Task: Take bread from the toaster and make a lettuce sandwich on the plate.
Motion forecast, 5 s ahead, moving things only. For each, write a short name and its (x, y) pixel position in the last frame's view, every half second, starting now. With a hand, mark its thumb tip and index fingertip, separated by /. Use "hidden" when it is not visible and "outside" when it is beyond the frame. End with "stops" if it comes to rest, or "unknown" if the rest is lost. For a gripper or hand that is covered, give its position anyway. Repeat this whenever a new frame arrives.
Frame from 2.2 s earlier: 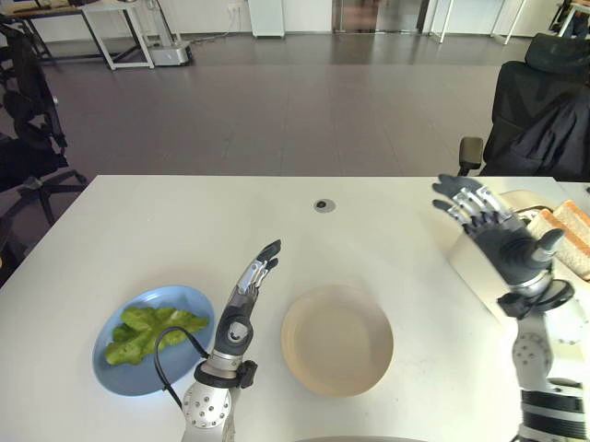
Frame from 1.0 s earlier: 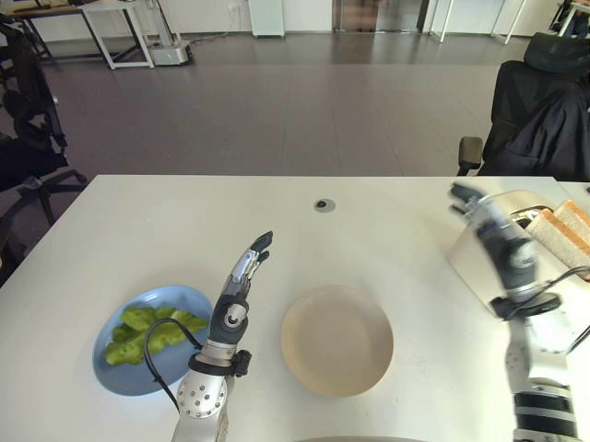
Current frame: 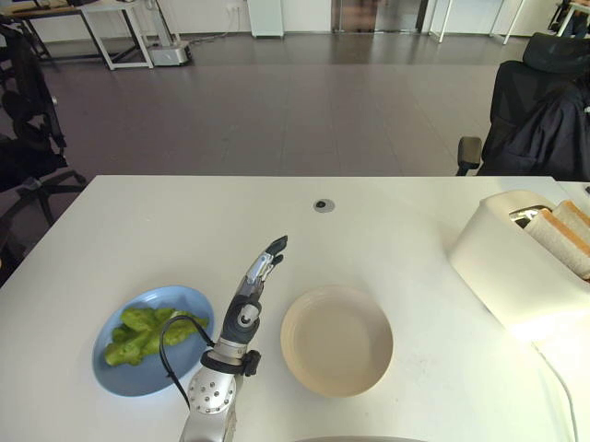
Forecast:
white bread slice: (575, 227) (575, 202) (574, 178) (542, 187) (464, 245) (385, 303) (338, 338) stops
green lettuce leaf: (150, 332) (150, 332) (150, 332) (150, 332) (150, 332) (150, 332) (150, 333) (149, 333) (162, 333) (232, 332) (302, 330)
left robot hand: (244, 320)/(287, 237) (243, 320)/(284, 237) (241, 320)/(281, 237) (226, 319)/(259, 239) (192, 316)/(208, 245) (158, 312)/(158, 251) (141, 317)/(133, 266) (151, 333)/(147, 296) (174, 346)/(173, 319) (245, 348)/(246, 316) (316, 350)/(319, 313)
right robot hand: outside outside outside outside outside outside (338, 296)/(312, 268) (345, 287)/(317, 257) (355, 277)/(325, 246) (376, 263)/(346, 232) (397, 250)/(368, 218)

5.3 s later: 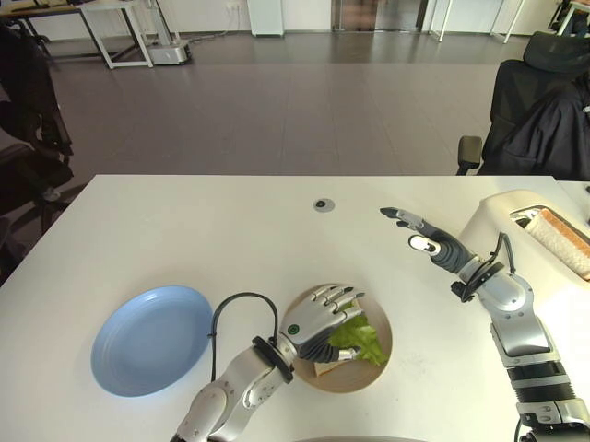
white bread slice: (337, 336) (337, 336) (337, 336) (337, 336) (337, 336) (337, 336) (337, 336) (339, 337) (346, 341) (358, 350) (361, 350)
white bread slice: (561, 244) (561, 244) (561, 244) (562, 237) (562, 221) (463, 204) (378, 324) (352, 329) (347, 331) (351, 335) (352, 334)
green lettuce leaf: (344, 330) (342, 328) (341, 327) (341, 327) (341, 327) (341, 327) (341, 327) (343, 329) (353, 337) (368, 347) (371, 344)
beige plate: (336, 338) (336, 338) (336, 338) (336, 338) (336, 338) (336, 338) (336, 338) (338, 339) (346, 343) (359, 350) (360, 349)
left robot hand: (359, 351)/(362, 311) (343, 336)/(347, 281) (328, 321)/(331, 254) (316, 309)/(318, 243) (310, 307)/(311, 239) (289, 301)/(287, 225) (298, 334)/(294, 239) (327, 371)/(328, 272) (347, 406)/(352, 310) (351, 429)/(363, 355) (347, 428)/(363, 364)
right robot hand: (410, 241)/(381, 210) (499, 237)/(494, 199) (565, 237)/(579, 197) (559, 241)/(571, 215) (584, 222)/(587, 204) (492, 195)/(481, 161) (389, 306)/(372, 284) (356, 308)/(343, 286) (342, 310)/(332, 288) (341, 318)/(327, 296) (319, 296)/(303, 279)

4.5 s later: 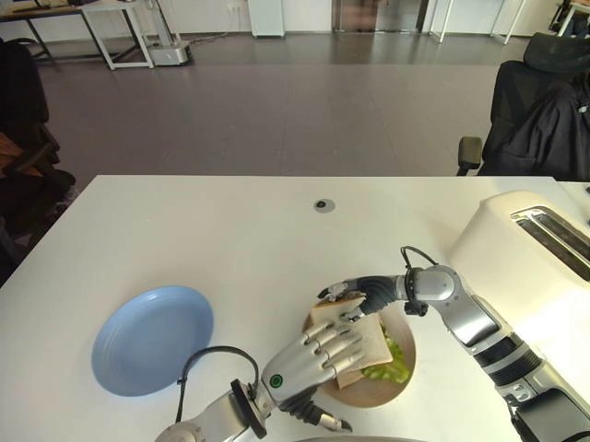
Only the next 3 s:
white bread slice: (358, 350) (361, 350) (327, 314) (334, 300) (340, 281) (344, 257) (348, 233)
white bread slice: (351, 335) (352, 334) (313, 299) (322, 288) (330, 271) (336, 248) (342, 225)
green lettuce leaf: (368, 347) (371, 344) (335, 307) (342, 292) (347, 275) (352, 253) (356, 231)
beige plate: (359, 350) (360, 349) (323, 312) (331, 297) (338, 279) (343, 255) (348, 232)
left robot hand: (351, 429)/(363, 355) (347, 428)/(363, 364) (331, 398)/(355, 318) (319, 360)/(328, 324) (301, 336)/(308, 314) (274, 333)/(299, 281) (247, 330)/(289, 248)
right robot hand: (341, 318)/(327, 296) (319, 296)/(303, 279) (466, 303)/(393, 266) (412, 335)/(379, 314) (392, 343)/(371, 325) (421, 316)/(373, 282) (450, 289)/(374, 239)

